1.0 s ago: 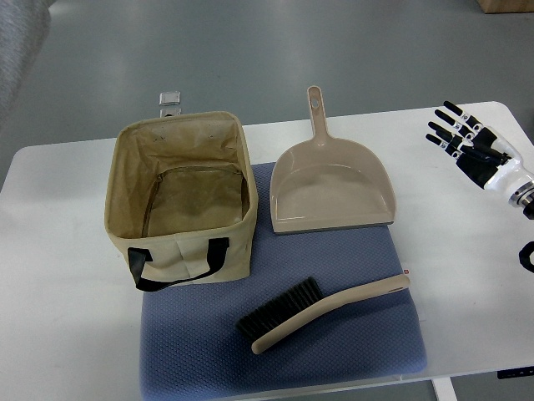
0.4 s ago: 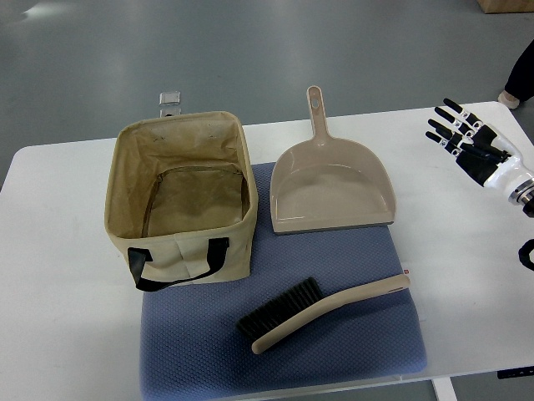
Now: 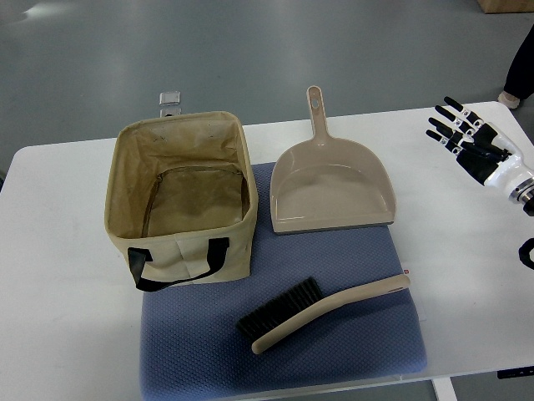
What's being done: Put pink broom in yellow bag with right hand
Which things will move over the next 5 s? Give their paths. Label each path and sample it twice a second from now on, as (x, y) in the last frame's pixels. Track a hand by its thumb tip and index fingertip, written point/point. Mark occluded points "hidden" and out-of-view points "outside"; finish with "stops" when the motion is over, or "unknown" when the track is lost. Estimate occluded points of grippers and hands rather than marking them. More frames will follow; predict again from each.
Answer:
pink hand broom with black bristles: (319, 312) (319, 312) (319, 312) (319, 312) (319, 312) (319, 312) (319, 312) (319, 312) (318, 309) (319, 262) (348, 124)
white and black robot hand: (461, 145)/(426, 132) (461, 144)/(426, 131) (455, 139)/(421, 127) (401, 153)/(386, 127) (366, 227)/(326, 176) (361, 270)/(311, 221) (365, 290)/(320, 256) (369, 307)/(329, 288) (366, 297)/(341, 285) (365, 231)/(347, 222) (398, 96)/(381, 86)

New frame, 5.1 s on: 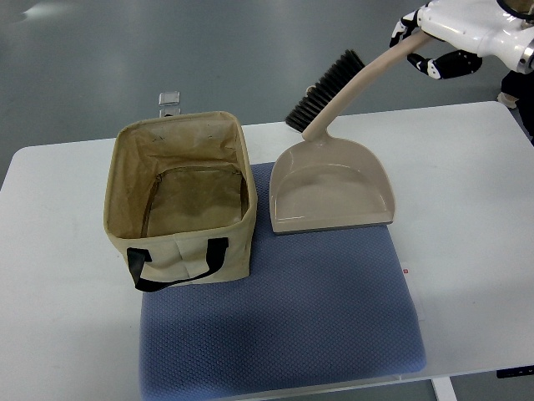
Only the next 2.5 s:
pink hand broom with black bristles: (356, 84) (231, 104) (221, 165) (194, 170) stops
white and black robot hand: (408, 57)/(390, 46) (280, 61)/(261, 52) (276, 113)/(227, 66) (343, 68)/(328, 21) (395, 69)/(398, 62) (395, 99)/(391, 101)

